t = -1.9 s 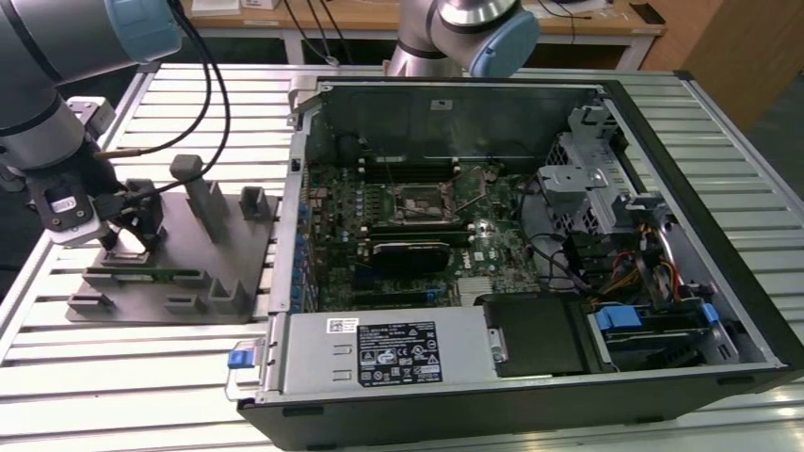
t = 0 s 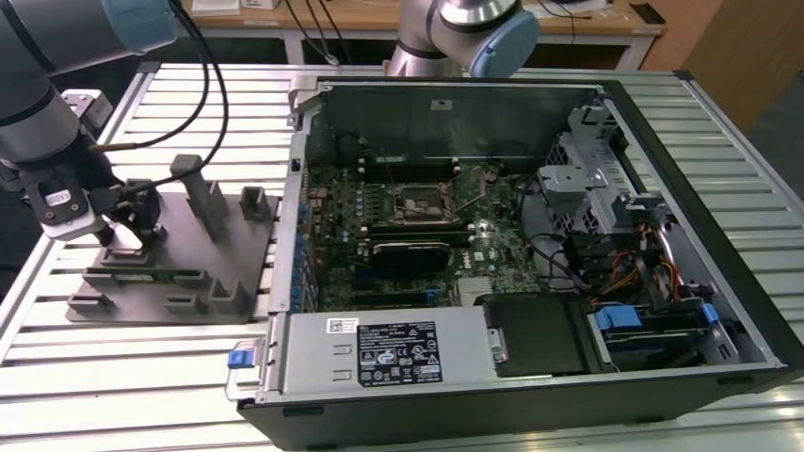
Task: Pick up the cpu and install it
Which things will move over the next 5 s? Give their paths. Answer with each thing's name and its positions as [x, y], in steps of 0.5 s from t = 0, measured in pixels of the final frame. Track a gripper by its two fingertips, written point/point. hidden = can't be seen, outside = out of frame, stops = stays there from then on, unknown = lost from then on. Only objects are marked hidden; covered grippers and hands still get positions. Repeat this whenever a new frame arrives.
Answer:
silver cpu: [126, 236] [123, 234] [121, 231] [119, 229] [117, 226] [115, 224] [113, 222] [111, 218] [107, 215] [105, 213] [102, 209]
gripper: [152, 245]/[118, 244] [152, 244]/[118, 244] [151, 242]/[116, 242] [148, 239]/[114, 238] [146, 236]/[111, 235] [143, 232]/[108, 231] [142, 230]/[106, 229] [140, 228]/[104, 227] [138, 225]/[102, 224] [136, 222]/[99, 221] [133, 219]/[97, 218]

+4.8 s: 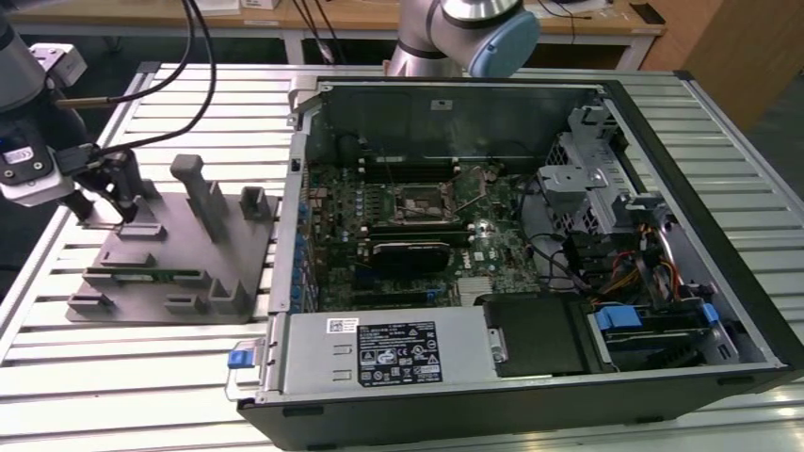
silver cpu: [103, 211] [100, 207] [97, 204] [95, 201] [93, 198] [90, 195] [87, 192] [84, 189] [82, 186] [79, 182] [75, 178]
gripper: [134, 220]/[98, 219] [132, 217]/[95, 216] [130, 214]/[92, 213] [127, 210]/[89, 209] [125, 207]/[86, 206] [122, 204]/[84, 203] [120, 201]/[81, 200] [118, 198]/[79, 197] [116, 195]/[77, 194] [114, 192]/[74, 191] [111, 188]/[71, 187]

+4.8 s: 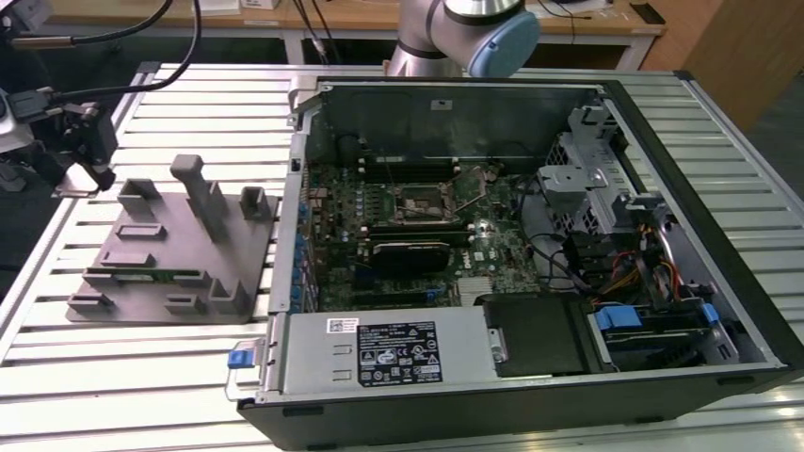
silver cpu: [77, 180] [73, 176] [70, 172] [67, 168] [64, 164] [61, 160] [57, 157] [54, 153] [51, 149] [48, 145] [45, 141]
gripper: [112, 190]/[72, 189] [110, 186]/[69, 185] [107, 182]/[66, 181] [104, 179]/[62, 178] [101, 175]/[59, 174] [99, 171]/[56, 170] [96, 168]/[53, 167] [93, 164]/[50, 163] [90, 160]/[47, 159] [88, 157]/[44, 155] [85, 153]/[41, 152]

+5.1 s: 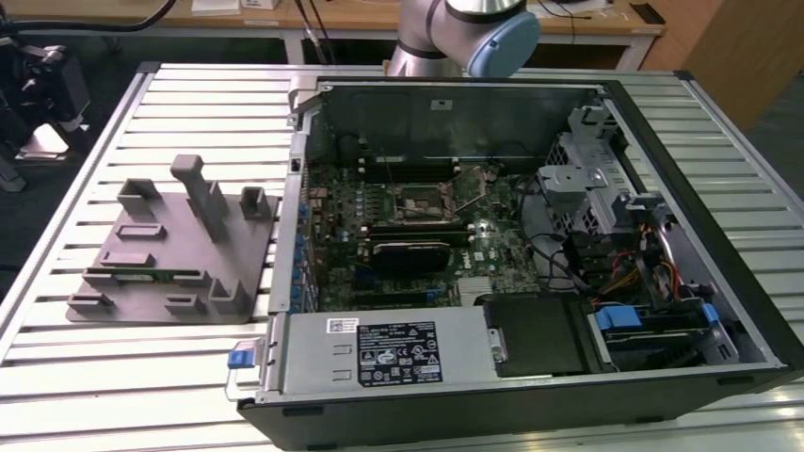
silver cpu: [44, 141] [41, 137] [38, 133] [35, 129] [31, 125] [28, 122] [25, 118] [23, 115] [22, 113] [24, 113] [31, 113]
gripper: [85, 153]/[41, 152] [83, 149]/[38, 148] [80, 145]/[34, 144] [77, 141]/[31, 140] [75, 138]/[28, 137] [72, 135]/[25, 133] [69, 131]/[22, 129] [66, 126]/[18, 125] [66, 126]/[18, 125] [68, 126]/[20, 124] [75, 126]/[28, 124]

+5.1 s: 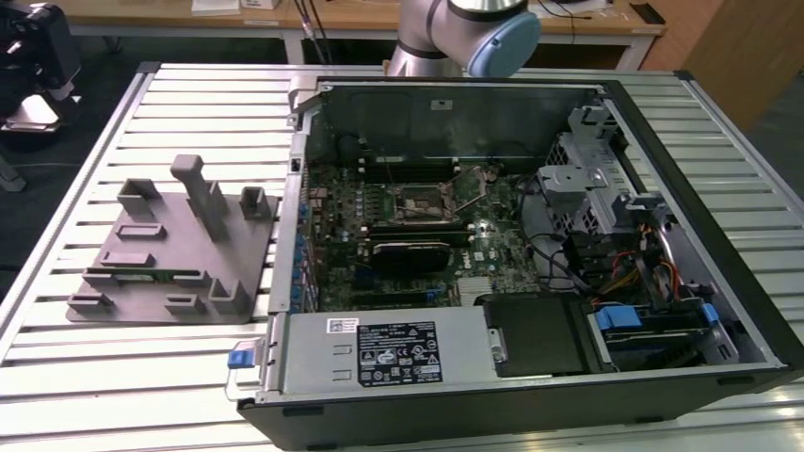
silver cpu: [33, 113] [40, 113] [47, 113] [55, 113] [63, 113] [71, 113] [81, 113] [90, 113] [100, 113] [111, 112] [122, 112]
gripper: [77, 126]/[29, 124] [84, 126]/[36, 124] [90, 126]/[42, 124] [97, 126]/[49, 124] [104, 126]/[57, 124] [112, 126]/[65, 124] [120, 126]/[73, 124] [130, 126]/[83, 124] [140, 126]/[93, 124] [149, 126]/[103, 124] [159, 126]/[112, 124]

